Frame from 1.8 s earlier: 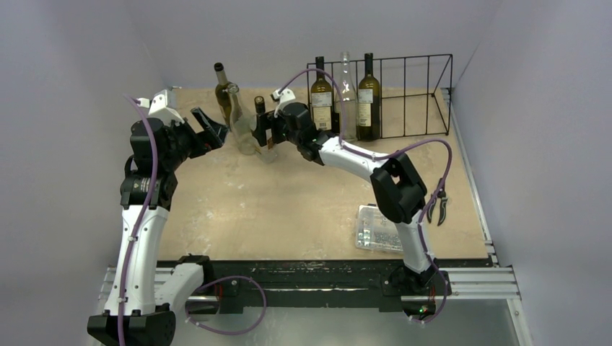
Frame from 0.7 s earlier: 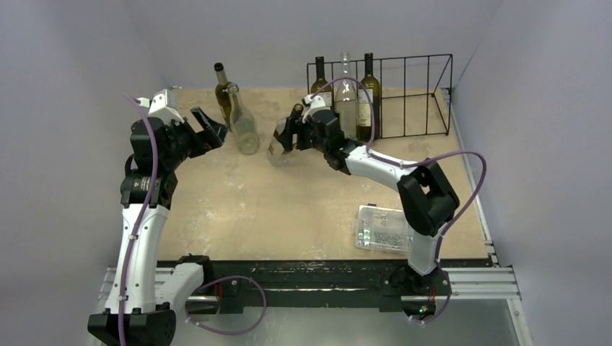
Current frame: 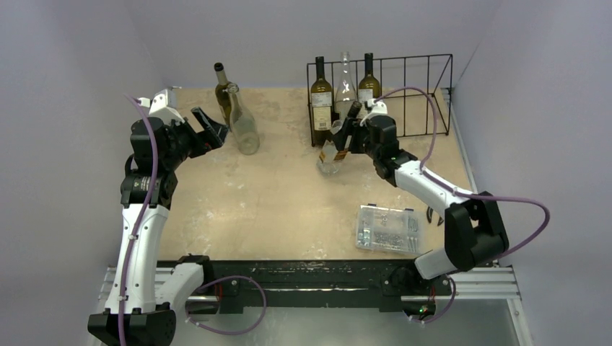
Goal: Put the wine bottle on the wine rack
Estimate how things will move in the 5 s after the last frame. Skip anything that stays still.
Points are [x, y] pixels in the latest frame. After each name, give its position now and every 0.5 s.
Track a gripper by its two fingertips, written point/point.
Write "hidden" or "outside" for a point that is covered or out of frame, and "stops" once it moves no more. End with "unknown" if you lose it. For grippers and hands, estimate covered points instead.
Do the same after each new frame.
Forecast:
clear labelled bottle with black cap: [337, 143] [361, 142] [383, 135] [396, 125] [398, 113] [395, 105] [394, 101] stops
robot's left gripper: [203, 135]/[227, 127] [203, 135]/[228, 127] [204, 135]/[228, 127] [203, 135]/[228, 127] [203, 135]/[228, 127] [204, 135]/[228, 127] [204, 135]/[229, 127] [205, 135]/[229, 127] [205, 135]/[229, 127] [204, 134]/[228, 126] [182, 114]/[212, 106]
robot's right gripper: [333, 137]/[350, 137] [356, 135]/[375, 137] [379, 129]/[400, 133] [395, 113]/[416, 119] [392, 104]/[413, 107] [387, 100]/[407, 100] [390, 95]/[410, 96] [388, 91]/[409, 93] [389, 87]/[415, 91] [392, 93]/[418, 101] [336, 125]/[361, 126]

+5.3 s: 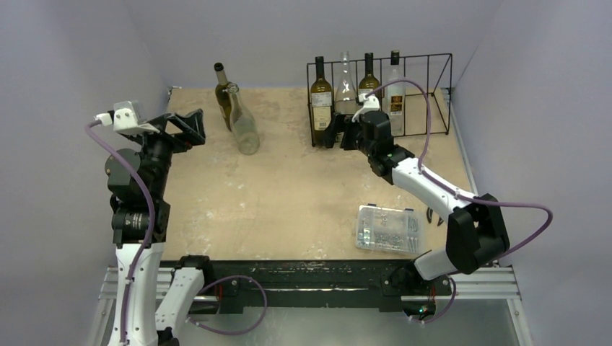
tall clear glass bottle: [243, 124] [243, 124] [243, 124] [243, 124] [243, 124] [243, 124] [247, 129] [261, 140] [275, 151] [292, 157] [329, 156]
robot's left gripper: [166, 114]/[200, 108] [171, 115]/[205, 110] [176, 114]/[208, 109] [170, 111]/[196, 103] [181, 108]/[204, 101] [192, 110]/[211, 103] [193, 114]/[212, 104] [198, 117]/[217, 106] [202, 118]/[220, 108] [207, 118]/[226, 109] [215, 119]/[236, 112]
robot's right gripper: [322, 134]/[346, 133] [286, 142]/[310, 134] [242, 133]/[267, 126] [225, 101]/[253, 97] [226, 104]/[249, 101] [231, 101]/[244, 99] [236, 106]/[249, 104] [250, 116]/[263, 114] [266, 128]/[279, 125] [283, 137]/[296, 135] [322, 127]/[337, 126]

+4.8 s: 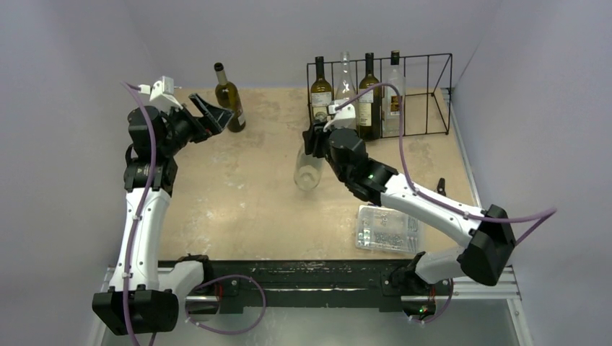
tall clear glass bottle: [311, 159] [363, 150] [396, 138] [412, 124] [422, 109] [421, 106] [420, 103] [419, 101] stops
robot's left gripper: [212, 119]/[232, 111] [218, 119]/[239, 113] [224, 121]/[244, 115] [225, 121]/[246, 116] [226, 121]/[246, 115] [226, 121]/[246, 116] [226, 122]/[247, 117] [226, 121]/[247, 116] [226, 121]/[247, 116] [224, 121]/[244, 115] [221, 120]/[241, 114]
robot's right gripper: [305, 131]/[320, 129] [362, 126]/[377, 127] [399, 112]/[413, 116] [420, 95]/[434, 100] [438, 82]/[451, 88] [433, 77]/[445, 81] [429, 77]/[441, 80] [429, 76]/[440, 80] [426, 74]/[437, 77] [416, 71]/[433, 75] [409, 71]/[431, 78]

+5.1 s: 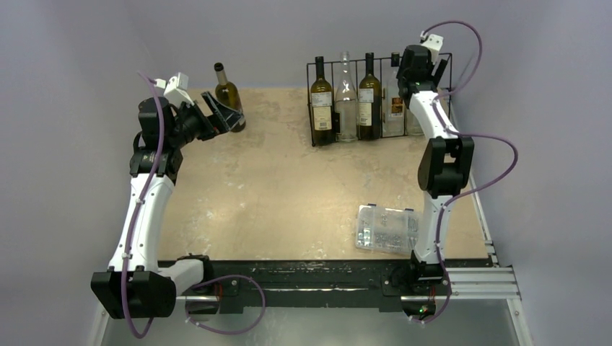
dark green wine bottle with silver neck: [229, 102] [229, 102] [229, 102] [229, 102] [229, 102] [229, 102] [229, 102] [233, 106] [253, 146] [267, 165] [272, 168]
robot's left gripper: [221, 120]/[241, 114] [222, 121]/[242, 114] [223, 122]/[243, 115] [221, 125]/[241, 116] [198, 118]/[223, 107] [202, 95]/[230, 90] [207, 72]/[226, 70] [218, 80]/[226, 79] [244, 121]/[253, 121] [265, 135]/[274, 137] [263, 134]/[279, 139]
robot's right gripper: [411, 72]/[434, 80] [412, 76]/[437, 89] [354, 96]/[381, 103] [314, 127]/[340, 126] [300, 145]/[325, 140] [314, 153]/[340, 147] [318, 157]/[344, 150] [317, 159]/[343, 152] [313, 164]/[338, 157] [304, 172]/[328, 165] [288, 178]/[312, 169]

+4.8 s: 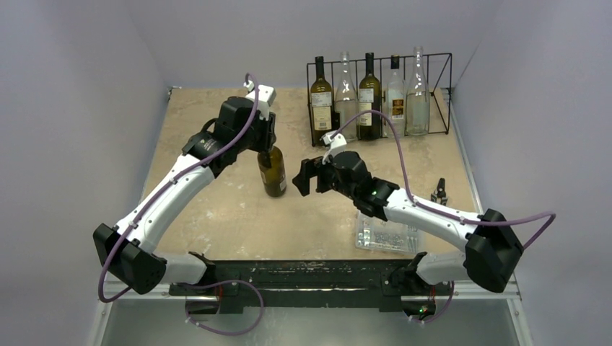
dark green wine bottle with silver neck: [272, 167] [272, 170] [273, 170] [273, 170] [273, 170] [273, 170] [274, 168] [282, 162] [318, 146] [369, 134] [407, 132]
robot's left gripper: [266, 135]/[275, 138] [258, 131]/[283, 139] [247, 120]/[277, 130] [225, 113]/[255, 117] [217, 113]/[244, 111] [219, 113]/[244, 109] [219, 113]/[244, 108] [220, 114]/[244, 108] [223, 114]/[246, 108] stops
robot's right gripper: [294, 180]/[317, 171] [282, 179]/[306, 169] [274, 178]/[298, 167] [260, 165]/[286, 154] [257, 171]/[284, 162] [259, 168]/[286, 159] [259, 166]/[282, 159] [265, 166]/[289, 158] [301, 140]/[327, 137] [364, 122]/[390, 127] [410, 119]/[434, 129]

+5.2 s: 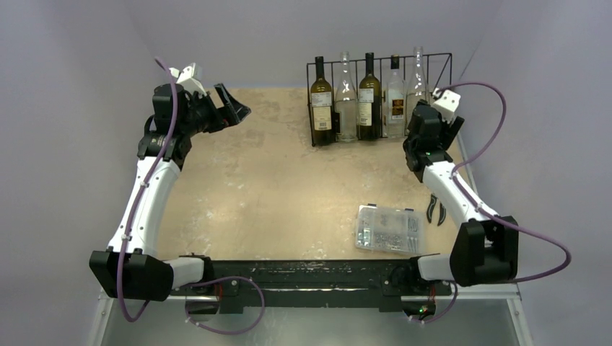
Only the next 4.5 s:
dark green wine bottle with silver neck: [424, 132] [430, 126] [442, 113] [440, 103] [440, 98] stops
robot's right gripper: [427, 118]/[450, 129] [424, 112]/[447, 120] [445, 95]/[468, 103] [439, 92]/[461, 98] [435, 87]/[457, 93] [436, 86]/[457, 91] [435, 86]/[457, 91] [435, 86]/[457, 91] [429, 77]/[455, 83] [427, 88]/[453, 97]

